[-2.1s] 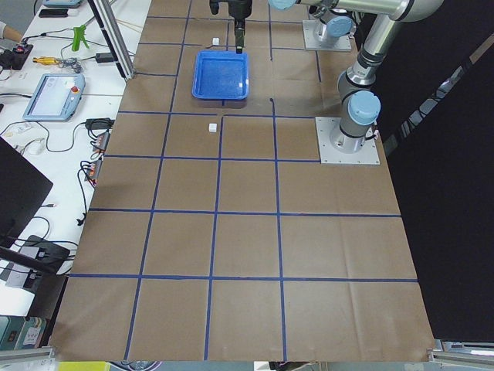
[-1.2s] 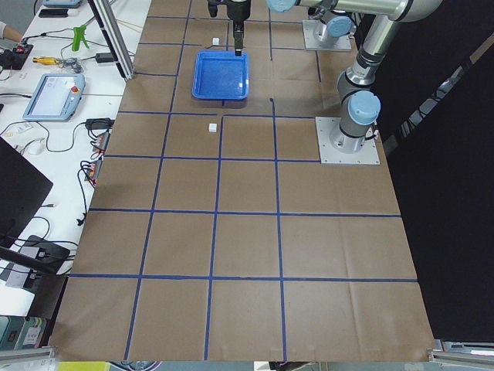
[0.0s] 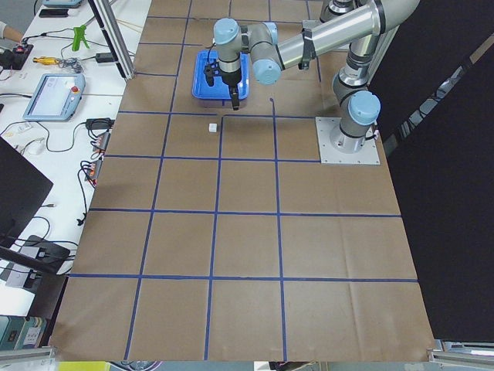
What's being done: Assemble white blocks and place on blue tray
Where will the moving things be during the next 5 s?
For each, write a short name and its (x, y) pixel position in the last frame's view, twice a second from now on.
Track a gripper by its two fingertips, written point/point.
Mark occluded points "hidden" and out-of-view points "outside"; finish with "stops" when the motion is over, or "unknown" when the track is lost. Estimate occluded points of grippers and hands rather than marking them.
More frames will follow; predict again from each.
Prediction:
small white block: (213, 128) (213, 128) (213, 128) (213, 128) (213, 128) (213, 128) (212, 112) (216, 87) (220, 83) (224, 78) (225, 78)
robot's left gripper: (236, 109)/(233, 93) (230, 123)/(228, 108) (218, 130)/(218, 115) (212, 134)/(213, 120) (214, 135)/(215, 125) (213, 132)/(214, 126) (211, 116)/(214, 111) (213, 90)/(219, 88) (219, 78)/(226, 78) stops
robot's right gripper: outside outside outside outside (219, 19)/(203, 18) (222, 31)/(206, 30) (222, 37)/(207, 37) (225, 40)/(210, 40) (223, 42)/(213, 42) (221, 42)/(214, 42) (218, 38)/(212, 38)

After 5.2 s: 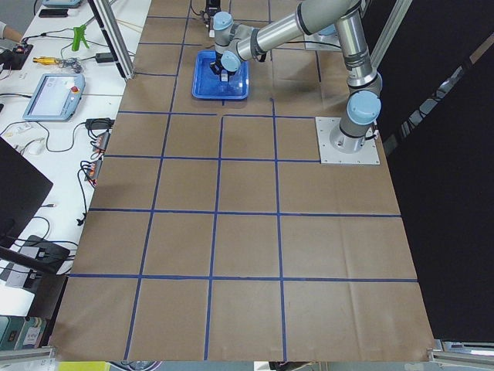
small white block: (212, 33) (212, 31) (212, 32) (215, 44) (218, 56) (221, 66) (223, 70) stops
robot's left gripper: (222, 80)/(228, 81) (217, 80)/(232, 80) (218, 63)/(237, 63) (229, 41)/(249, 39) (236, 38)/(257, 33) (235, 44)/(253, 36) (229, 48)/(242, 38) (232, 50)/(237, 36) (236, 51)/(237, 36) stops
robot's right gripper: (216, 35)/(210, 35) (215, 29)/(209, 28) (217, 32)/(211, 32) (220, 47)/(214, 46) (222, 60)/(216, 59) (225, 68)/(219, 67) (227, 73)/(221, 72) stops

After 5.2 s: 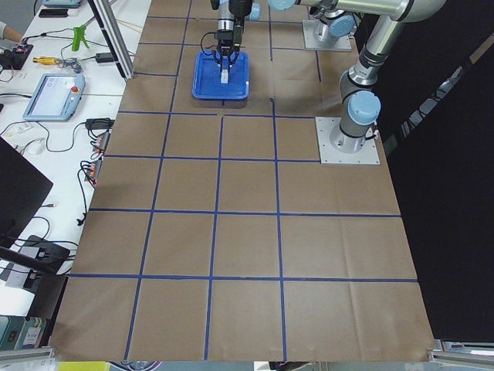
robot's right gripper: (229, 74)/(222, 74) (229, 74)/(222, 74) (229, 75)/(222, 75) (229, 76)/(223, 75) (230, 75)/(222, 75) (233, 72)/(217, 71) (230, 64)/(214, 61) (230, 41)/(216, 37) (230, 18)/(224, 10) outside outside

